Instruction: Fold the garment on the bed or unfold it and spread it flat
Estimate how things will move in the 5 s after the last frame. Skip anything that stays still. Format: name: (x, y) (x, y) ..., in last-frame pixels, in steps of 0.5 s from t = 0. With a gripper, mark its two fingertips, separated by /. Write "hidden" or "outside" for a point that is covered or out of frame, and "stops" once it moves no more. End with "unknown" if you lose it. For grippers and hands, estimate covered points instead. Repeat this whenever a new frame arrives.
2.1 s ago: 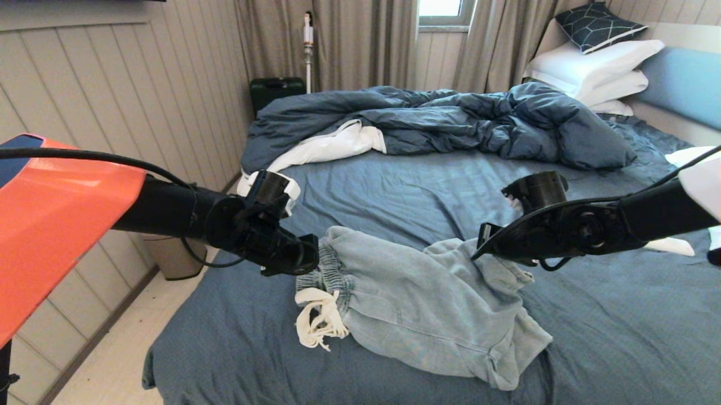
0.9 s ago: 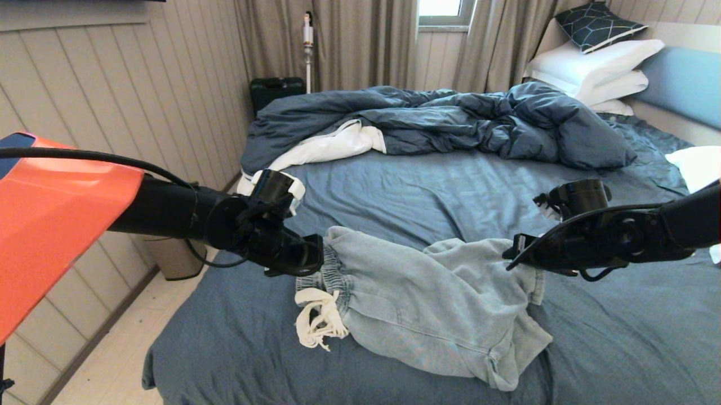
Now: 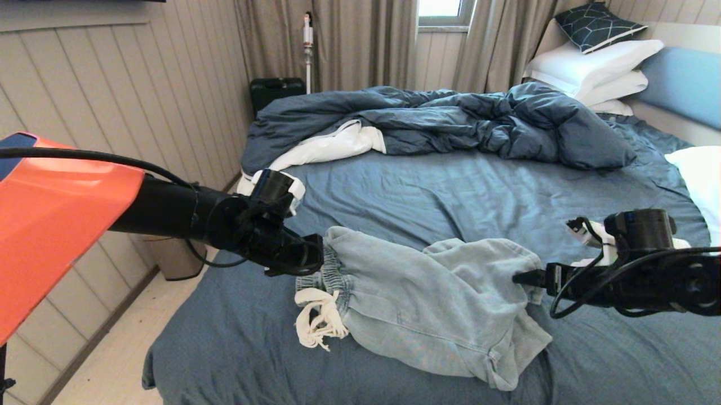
robot's right gripper: (513, 279)/(553, 288) (508, 292)/(545, 298) (531, 306)/(533, 306) (536, 303)/(537, 304) (535, 304)/(537, 304) (546, 306)/(548, 306) (542, 317)/(543, 318) (531, 309)/(557, 315) (538, 275)/(580, 284) (519, 268)/(563, 280) (515, 268)/(562, 281)

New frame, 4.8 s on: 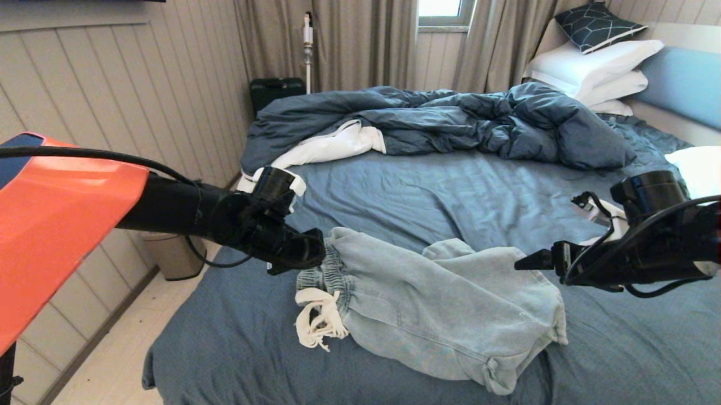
light blue denim shorts: (430, 307) (430, 307) (430, 307) (430, 307) (431, 307) (433, 308) (432, 309) (420, 308) (405, 306) (388, 302) (370, 298)
robot's left gripper: (317, 263)/(318, 263) (305, 270)/(320, 265) (291, 279)/(326, 270) (297, 285)/(338, 274) (300, 292)/(342, 282) (311, 295)/(346, 289) (322, 293)/(329, 292) (301, 290)/(307, 289) (282, 285)/(289, 284) (266, 270)/(273, 270) (253, 262)/(260, 261)
robot's right gripper: (516, 267)/(562, 280) (513, 270)/(560, 283) (512, 271)/(559, 284) (511, 272)/(558, 285) (510, 271)/(557, 284) (511, 270)/(558, 284) (513, 270)/(561, 283) (514, 271)/(562, 284) (494, 261)/(526, 271) (470, 270)/(471, 270) (438, 298)/(440, 298)

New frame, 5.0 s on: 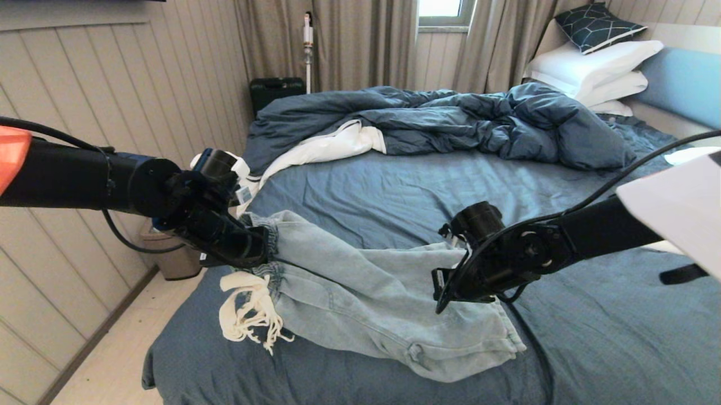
light blue denim shorts: (370, 298) (359, 293) (374, 300) (397, 303) (412, 306) (420, 307) (425, 308) stops
robot's left gripper: (253, 262)/(260, 261) (244, 250)/(251, 250) (272, 257)/(279, 257) (323, 247)/(330, 247) (384, 259)/(391, 261) (426, 256)/(433, 257) (436, 275)/(444, 277) (435, 278)/(473, 290) (436, 264)/(494, 279) (377, 261)/(386, 262) (291, 299)/(292, 299)
robot's right gripper: (438, 298)/(440, 298) (435, 307)/(436, 307) (467, 274)/(469, 274) (512, 271)/(513, 272) (526, 273)/(527, 274) (529, 280)/(531, 281) (531, 285)/(533, 285) (528, 281)/(530, 281) (529, 278)/(530, 278) (519, 250)/(521, 251) (462, 255)/(463, 256)

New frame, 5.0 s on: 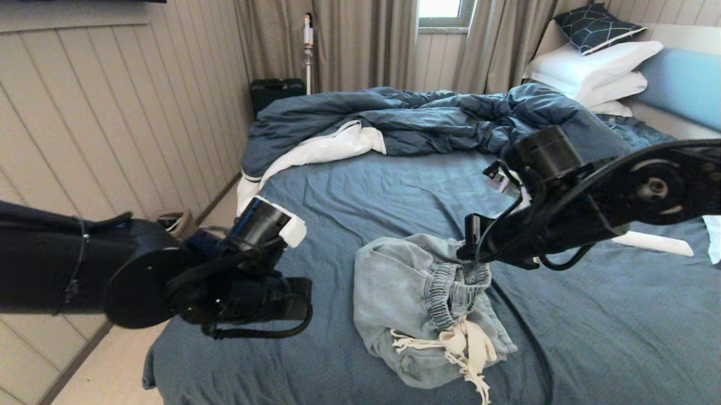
robot's left gripper: (291, 299)/(292, 299) (276, 306)/(277, 306) (279, 316)/(280, 316) (279, 318)/(281, 318) (274, 297)/(275, 297) (143, 284)/(144, 284) outside outside outside outside outside
robot's right gripper: (462, 255)/(463, 256) (434, 281)/(435, 281) (467, 298)/(468, 298) (476, 298)/(478, 298) (490, 258)/(492, 258) (610, 270)/(612, 270) outside outside outside outside outside

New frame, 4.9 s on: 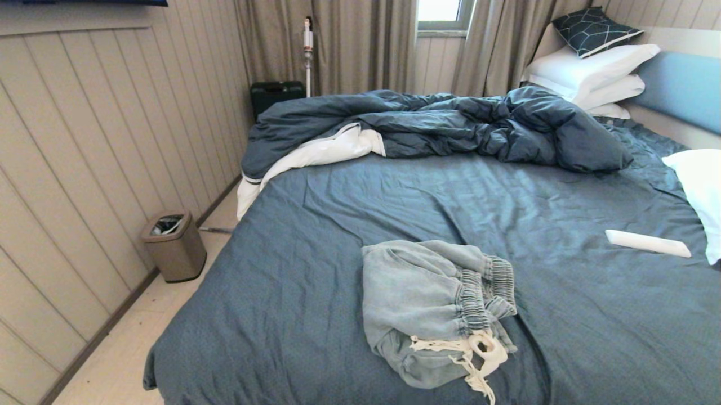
robot's left gripper: outside outside outside outside outside outside (122, 221)/(123, 221) (238, 243)/(240, 243) (350, 251)/(351, 251) (425, 283)/(426, 284) (442, 300)/(461, 302)
robot's right gripper: outside outside outside outside outside outside outside (670, 228)/(672, 229) (591, 257)/(593, 259) (596, 285)/(598, 287) (607, 290)/(609, 291)

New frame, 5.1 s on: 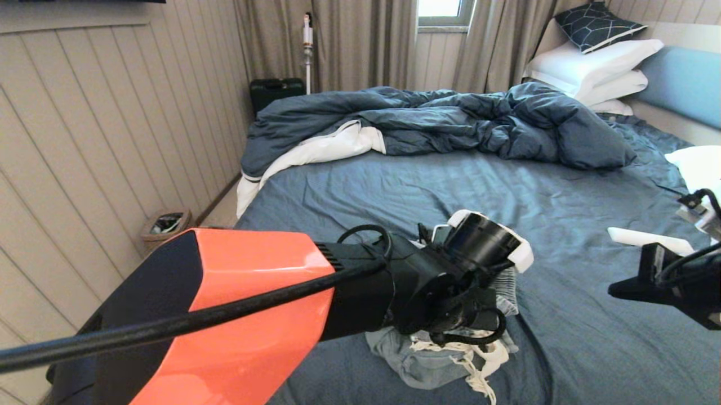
light blue denim shorts: (436, 311) (436, 311) (436, 311) (437, 309) (426, 297) (400, 297) (385, 306) stops
robot's left gripper: (441, 298)/(465, 301) (399, 277)/(441, 280) (396, 285)/(431, 289) (412, 284)/(414, 284) (369, 240)/(371, 240) (316, 252)/(318, 252) (297, 259)/(299, 259) (284, 249)/(313, 246) (349, 245)/(400, 252) (379, 253)/(430, 269) (355, 253)/(401, 267)
robot's right gripper: (608, 290)/(610, 291) (617, 294)/(619, 295) (610, 298)/(612, 299) (607, 301)/(609, 302) (606, 303)/(608, 304) (594, 304)/(596, 305) (590, 301)/(592, 302) (590, 302)/(592, 303) (588, 306)/(590, 307) stops

